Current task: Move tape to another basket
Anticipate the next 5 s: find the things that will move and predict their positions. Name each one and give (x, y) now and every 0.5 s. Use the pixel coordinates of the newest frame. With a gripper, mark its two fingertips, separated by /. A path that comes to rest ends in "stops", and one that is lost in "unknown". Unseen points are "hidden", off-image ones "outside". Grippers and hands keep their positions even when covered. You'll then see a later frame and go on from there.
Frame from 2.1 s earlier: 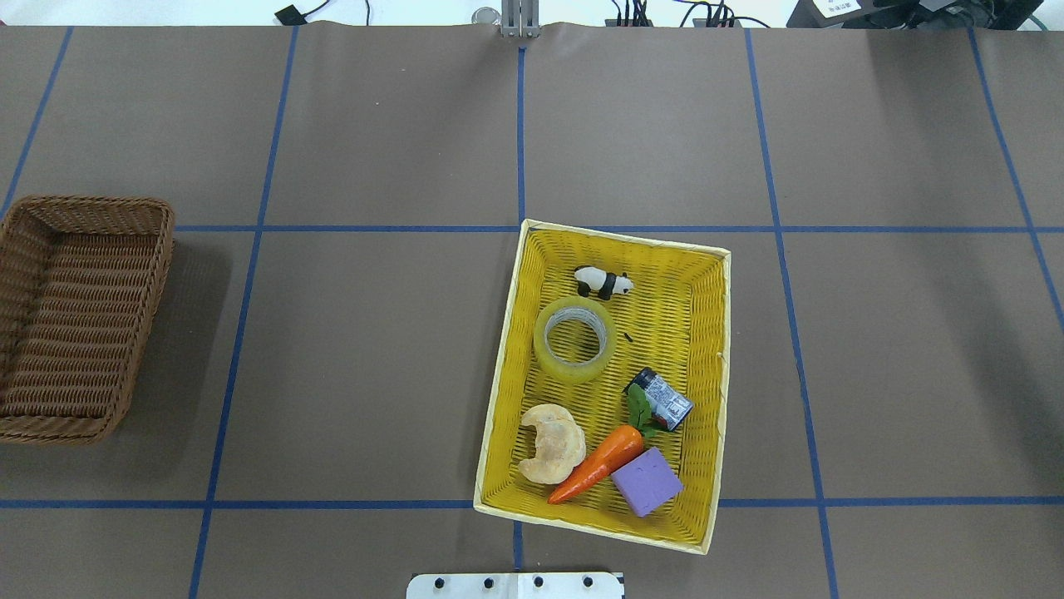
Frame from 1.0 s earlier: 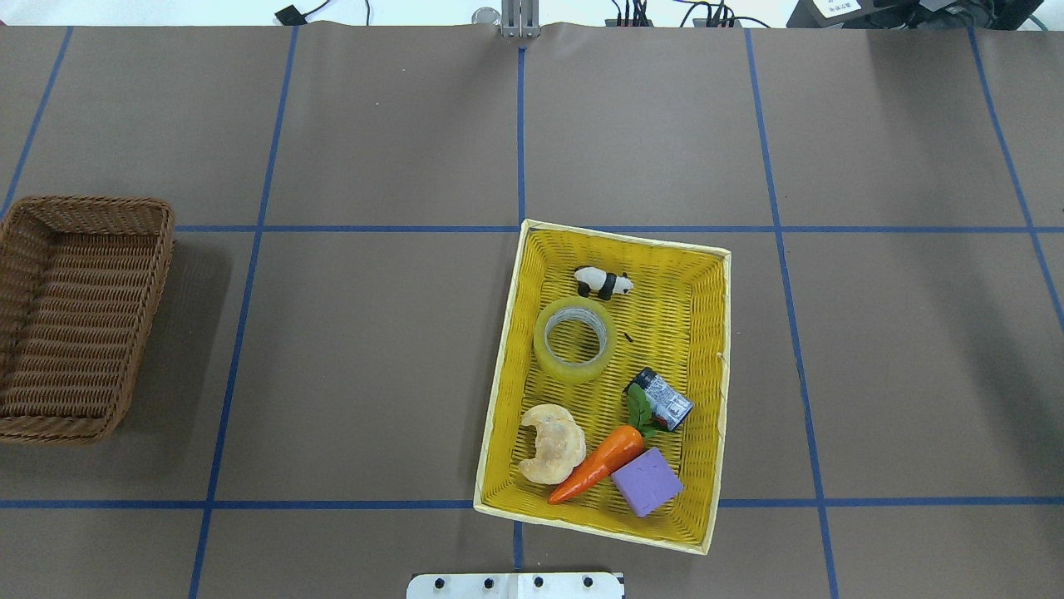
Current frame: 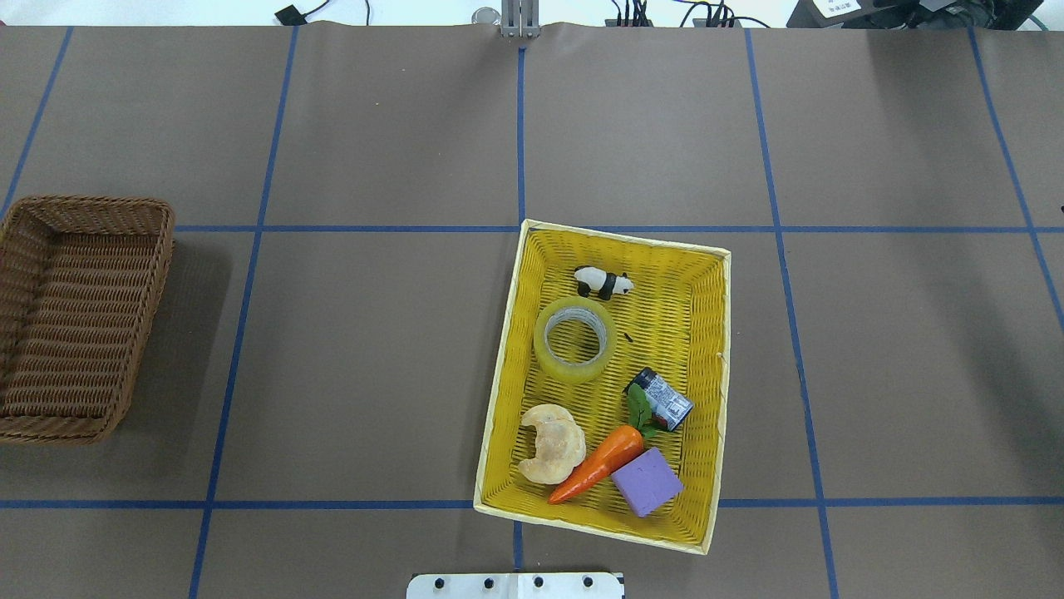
yellow tape roll: (574, 339) (574, 339) (574, 339) (574, 339) (574, 339) (574, 339) (574, 339) (574, 339) (574, 339) (571, 338) (569, 313)
robot's right gripper: (1062, 216)/outside (1060, 217)/outside (986, 233)/(1037, 214) (866, 246)/(919, 229) (708, 259)/(767, 248) (619, 299)/(679, 286) (606, 323)/(663, 310) (591, 331)/(647, 318) (576, 335)/(629, 325) (588, 336)/(615, 331) (593, 318)/(607, 317)

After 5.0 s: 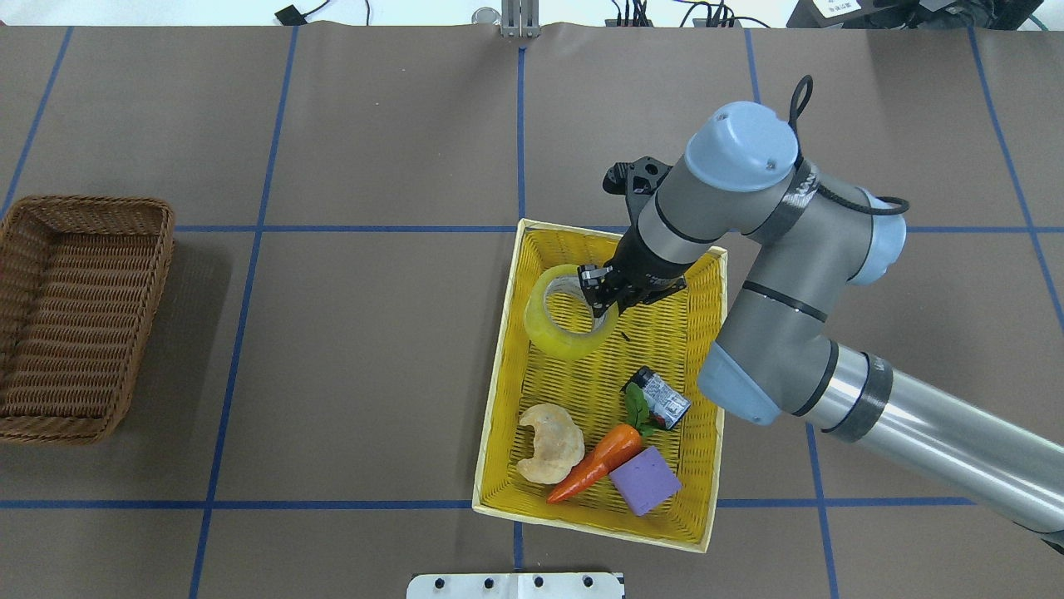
yellow tape roll: (569, 311) (554, 278) (512, 267) (477, 265) (453, 270) (430, 275) (419, 285) (414, 299) (408, 307) (399, 298) (390, 293)
robot's left gripper: outside outside outside/(29, 187) (54, 196)/(91, 179) (129, 202)/(155, 186) (234, 220)/(245, 173) (306, 234)/(291, 153) (332, 226)/(309, 123) (347, 247)/(324, 144) (352, 262)/(329, 159) (361, 266)/(335, 160)
robot's right gripper: (594, 315)/(608, 315) (586, 284)/(601, 286) (533, 276)/(547, 281) (488, 281)/(500, 290) (477, 282)/(488, 291) (458, 291)/(468, 301) (441, 305)/(449, 317) (440, 320)/(446, 332) (428, 337)/(434, 350) (418, 330)/(424, 344) (406, 324)/(412, 339)

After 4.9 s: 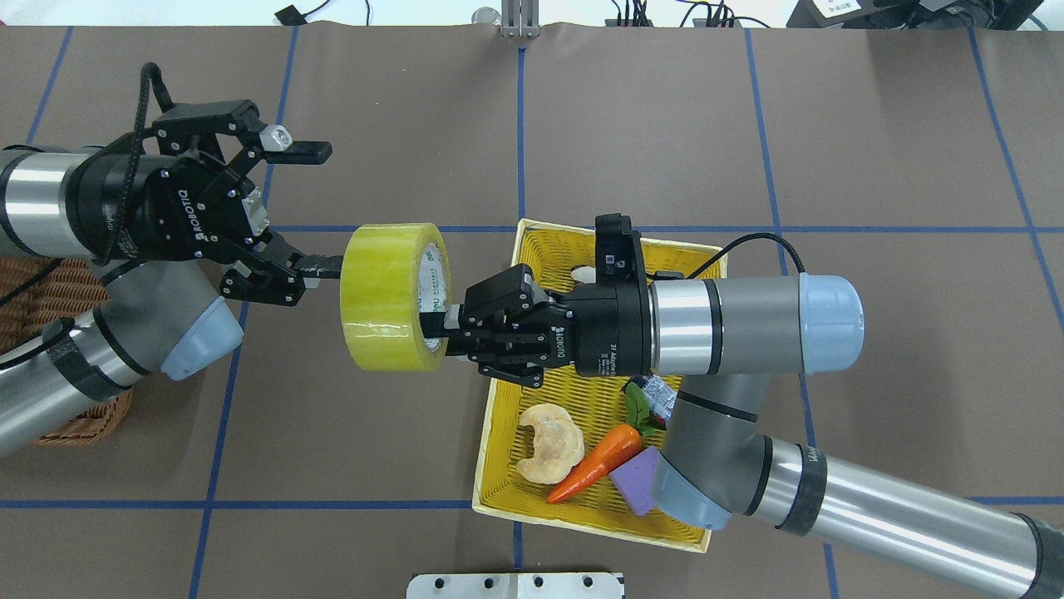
yellow tape roll: (396, 296) (374, 285) (365, 279) (363, 274) (357, 282) (296, 264) (182, 170) (89, 134) (22, 126) hidden (7, 243)
robot's left gripper: (358, 265)/(333, 159) (366, 268)/(342, 165) (375, 243)/(367, 204) (372, 241)/(365, 211) (360, 245)/(354, 220) (277, 228)/(269, 208) (189, 153)/(187, 138) (99, 120)/(103, 109) outside/(7, 95) outside (20, 234)/(39, 232)
robot's right gripper: (412, 327)/(417, 342) (387, 314)/(393, 329) (384, 312)/(390, 327) (389, 297)/(403, 336) (437, 258)/(456, 327) (571, 200)/(582, 262) (719, 184)/(741, 209) (855, 146)/(894, 154) (983, 130)/(1042, 121) (1038, 181)/outside (1042, 233)/outside

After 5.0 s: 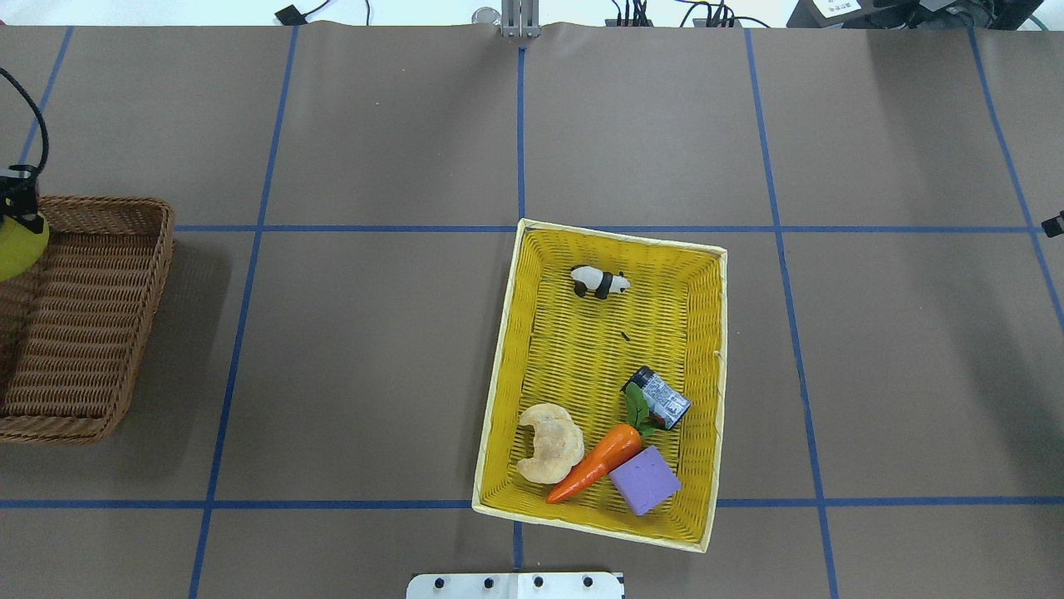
yellow tape roll: (7, 243) (33, 270) (49, 297) (59, 304) (70, 304) stops
robot's left gripper: (24, 237)/(42, 234) (58, 261)/(75, 259) (76, 294)/(92, 292) (88, 302)/(104, 301) (60, 299)/(120, 294) (21, 267)/(88, 267) outside outside outside outside outside
robot's right gripper: (1042, 236)/outside (1047, 259)/outside (1041, 258)/outside (1039, 256)/outside (1038, 253)/outside outside outside outside outside outside outside

